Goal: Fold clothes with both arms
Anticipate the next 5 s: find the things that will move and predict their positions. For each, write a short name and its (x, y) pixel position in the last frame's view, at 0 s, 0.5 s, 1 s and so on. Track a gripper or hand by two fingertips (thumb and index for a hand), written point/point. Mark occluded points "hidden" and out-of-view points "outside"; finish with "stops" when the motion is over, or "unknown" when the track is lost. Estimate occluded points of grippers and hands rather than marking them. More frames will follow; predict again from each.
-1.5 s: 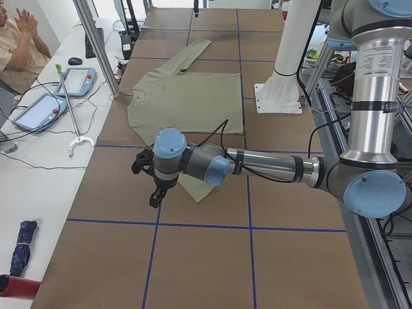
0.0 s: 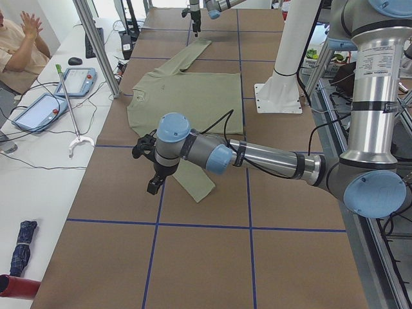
hand on the left: (21, 24)/(21, 14) (20, 22)/(24, 12) (20, 19)/(27, 11) (19, 17)/(28, 10) (17, 16)/(25, 9) (17, 16)/(23, 7) (19, 13)/(25, 5) (24, 11)/(33, 7) (37, 20)/(41, 16) (36, 23)/(41, 18) (30, 24)/(37, 17)
hand on the right: (28, 21)/(32, 14) (28, 20)/(34, 12) (28, 19)/(35, 11) (27, 18)/(35, 10) (26, 18)/(33, 10) (26, 18)/(33, 10) (27, 17)/(34, 8) (29, 17)/(37, 10) (37, 23)/(43, 20) (38, 25)/(44, 22) (35, 26)/(42, 21)
robot's right gripper: (197, 37)/(200, 33) (198, 39)/(200, 35) (199, 40)/(201, 37) (199, 40)/(201, 37) (200, 40)/(200, 39) (198, 38)/(198, 38) (189, 39)/(189, 39) (177, 49)/(177, 49) (161, 62)/(161, 62) (164, 87)/(164, 87) (169, 98)/(169, 98)

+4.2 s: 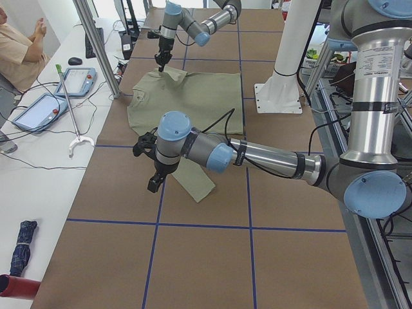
hand on the left: (41, 23)/(43, 19) (34, 23)/(40, 18) (32, 24)/(40, 18) (38, 24)/(46, 22) (36, 22)/(43, 19) (30, 19)/(35, 15) (28, 21)/(34, 20) (23, 21)/(27, 21) (15, 18)/(17, 17) (8, 14)/(6, 13) (5, 15)/(2, 14)
hand on the right: (40, 25)/(44, 23) (37, 25)/(43, 22) (33, 25)/(40, 20) (28, 25)/(32, 17) (29, 24)/(33, 15) (33, 22)/(38, 14) (45, 23)/(53, 20) (42, 23)/(48, 21) (28, 20)/(30, 18) (14, 18)/(11, 15) (9, 18)/(5, 15)
robot's left gripper: (155, 189)/(169, 171) (155, 189)/(169, 171) (155, 190)/(169, 172) (155, 191)/(169, 173) (155, 192)/(169, 174) (156, 194)/(169, 176) (158, 196)/(168, 178) (170, 196)/(175, 178) (180, 194)/(183, 177) (187, 200)/(190, 185) (193, 202)/(196, 187)
robot's right gripper: (161, 71)/(161, 71) (165, 92)/(166, 92) (169, 99)/(170, 99) (167, 98)/(167, 98) (162, 100)/(165, 98) (157, 94)/(165, 92) (162, 77)/(170, 76) (170, 61)/(177, 61) (173, 57)/(180, 56) stops

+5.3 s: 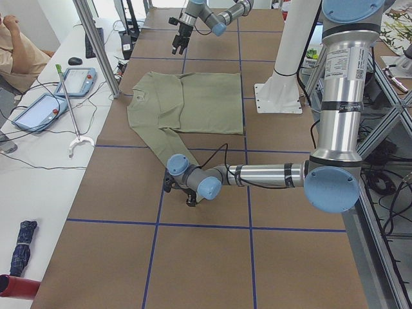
olive green long-sleeve shirt: (182, 111) (182, 111) (183, 111) (183, 110) (183, 106) (184, 103) stops
robot's left gripper: (196, 203)/(198, 189) (198, 203)/(199, 192) (198, 186)/(198, 186) (195, 146)/(195, 146) (182, 95)/(183, 94) (174, 71)/(174, 70) (177, 69)/(177, 68) (184, 68)/(184, 68) (187, 67)/(187, 67) (183, 67)/(183, 66) (182, 68)/(183, 60)
robot's right gripper: (174, 55)/(180, 55) (174, 55)/(180, 55) (174, 55)/(180, 55) (173, 52)/(179, 52) (173, 45)/(179, 44) (174, 41)/(180, 39) (176, 33)/(181, 32) stops

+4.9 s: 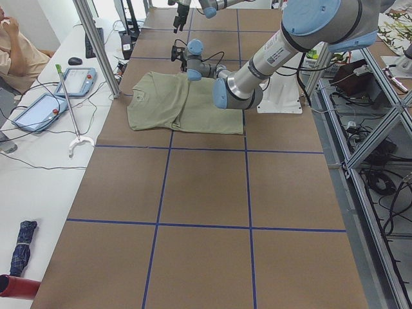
hand on the left: (4, 23)/(8, 17) (4, 23)/(8, 17) (4, 23)/(8, 17) (4, 23)/(7, 17) (6, 23)/(9, 18) (24, 30)/(27, 28) (37, 35)/(41, 33) (41, 34)/(45, 32) (39, 30)/(40, 28) (39, 33)/(41, 32) (37, 34)/(41, 33)
hand on the right: (10, 23)/(11, 18) (11, 23)/(11, 18) (11, 24)/(11, 19) (10, 24)/(10, 18) (13, 25)/(13, 19) (41, 37)/(46, 32) (53, 46)/(61, 44) (48, 51)/(55, 52) (43, 55)/(49, 57) stops
robot's left gripper: (182, 67)/(183, 62) (187, 73)/(187, 61) (195, 86)/(195, 75) (204, 97)/(204, 85) (207, 102)/(206, 90) (207, 103)/(206, 90) (206, 102)/(205, 90) (207, 100)/(205, 87) (222, 115)/(217, 103) (237, 127)/(231, 116) (240, 131)/(235, 122)
robot's right gripper: (176, 34)/(181, 32) (179, 36)/(185, 35) (203, 50)/(208, 47) (230, 68)/(235, 65) (237, 74)/(242, 70) (237, 77)/(242, 73) (237, 76)/(239, 75) stops

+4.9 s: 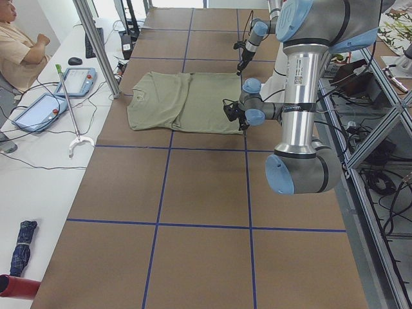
olive green long-sleeve shirt: (185, 102) (185, 102) (185, 102) (187, 102) (192, 99) (192, 98) (190, 99) (188, 99) (183, 99) (179, 99) (176, 100)
hand on the left: (39, 35)/(43, 35) (33, 31)/(35, 28) (26, 26)/(26, 21) (21, 23)/(20, 16) (22, 24)/(21, 17) (23, 25)/(22, 18) (24, 25)/(23, 20) (24, 26)/(24, 21) (24, 26)/(24, 22) (21, 25)/(22, 21) (17, 21)/(16, 16)
hand on the right: (44, 56)/(50, 57) (48, 51)/(54, 52) (52, 47)/(59, 47) (55, 44)/(61, 43) (53, 46)/(59, 45) (52, 47)/(59, 46) (53, 47)/(59, 46) (53, 47)/(59, 46) (54, 45)/(60, 45) stops
robot's left gripper: (239, 130)/(234, 120) (242, 134)/(237, 125) (242, 135)/(238, 129) (241, 133)/(240, 133) (248, 118)/(248, 117) (258, 106)/(258, 106) (254, 101)/(254, 101) (225, 101)/(225, 101) (196, 110)/(196, 110) (173, 115)/(172, 115) (161, 121)/(161, 121)
robot's right gripper: (238, 75)/(238, 75) (238, 75)/(239, 75) (238, 75)/(239, 75) (238, 75)/(239, 75) (242, 71)/(242, 71) (248, 62)/(249, 61) (242, 55)/(243, 55) (218, 57)/(218, 57) (191, 59)/(191, 59) (176, 60)/(176, 60) (169, 65)/(169, 65)

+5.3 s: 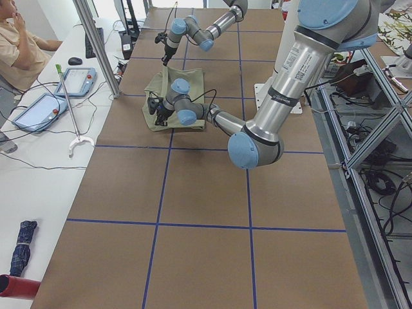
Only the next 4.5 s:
hand on the left: (14, 19)/(14, 13) (9, 20)/(8, 14) (4, 22)/(2, 16) (3, 22)/(3, 16) (4, 22)/(6, 15) (5, 22)/(8, 14) (11, 24)/(14, 16) (17, 26)/(19, 18) (24, 28)/(25, 20) (9, 19)/(8, 13)
hand on the right: (55, 42)/(62, 42) (53, 45)/(60, 46) (51, 48)/(57, 49) stops
robot's left gripper: (157, 124)/(157, 124) (155, 126)/(155, 125) (155, 127)/(154, 126) (154, 127)/(154, 127) (153, 130)/(152, 122) (149, 127)/(149, 117) stops
robot's right gripper: (166, 65)/(166, 65) (164, 67)/(164, 66) (163, 67)/(163, 67) (162, 67)/(163, 67) (160, 68)/(163, 64) (172, 65)/(177, 61) (190, 66)/(195, 62) (194, 69)/(200, 66) (195, 71)/(201, 67) (196, 73)/(202, 69)

